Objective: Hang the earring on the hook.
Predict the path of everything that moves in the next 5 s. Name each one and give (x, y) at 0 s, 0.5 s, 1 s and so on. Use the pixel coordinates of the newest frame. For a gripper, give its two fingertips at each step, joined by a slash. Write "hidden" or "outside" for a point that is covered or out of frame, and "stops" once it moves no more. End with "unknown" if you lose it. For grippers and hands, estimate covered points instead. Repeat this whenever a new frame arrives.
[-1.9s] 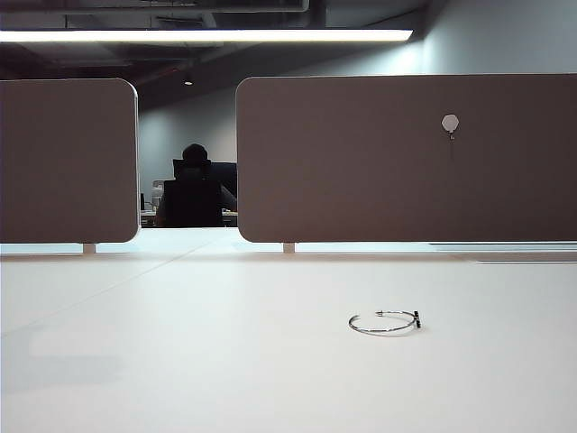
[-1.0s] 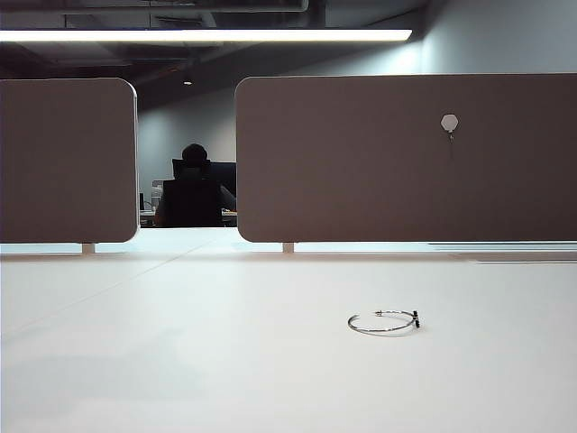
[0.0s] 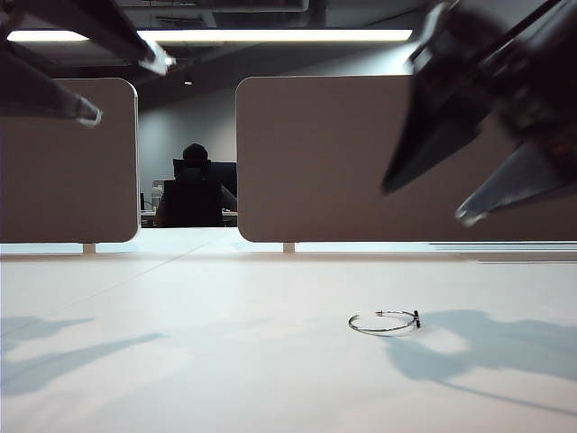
silver hoop earring: (385, 322) (388, 324) (410, 311) (444, 80) (447, 98) (451, 129) (449, 147) (453, 146) (455, 149) (454, 151) (453, 153)
robot's left gripper: (100, 110)/(156, 56) (101, 119)/(157, 83) (101, 119)/(156, 84) outside (230, 71)/(283, 52) (226, 75)/(279, 58) (226, 78)/(278, 62) (220, 80)/(273, 65) (218, 88)/(271, 75) (216, 94)/(269, 82) (215, 95)/(268, 85)
robot's right gripper: (386, 191)/(465, 215) (401, 331)/(477, 321) (430, 322)/(433, 322) (421, 17)/(423, 17) (450, 103)/(452, 103) (466, 122)/(468, 121) (458, 149)/(460, 148) (458, 128)/(460, 127) (464, 140)/(466, 139) (458, 143)/(460, 142) (458, 145)/(459, 144)

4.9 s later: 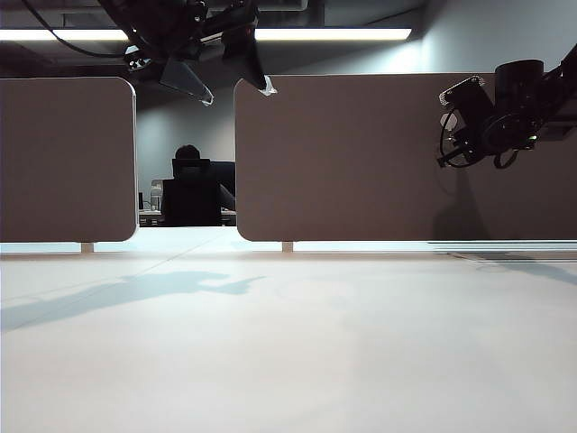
robot's left gripper: (215, 95)/(268, 85) (215, 95)/(268, 85) (215, 95)/(268, 84) (208, 70)/(262, 54) outside outside outside outside (12, 131)/(14, 129) (16, 185)/(19, 184) (15, 194)/(18, 192)
robot's right gripper: (458, 145)/(459, 144) (449, 151)/(458, 147) (461, 141)/(475, 134) (475, 138)/(478, 137) (439, 60)/(440, 60) outside outside outside outside outside outside

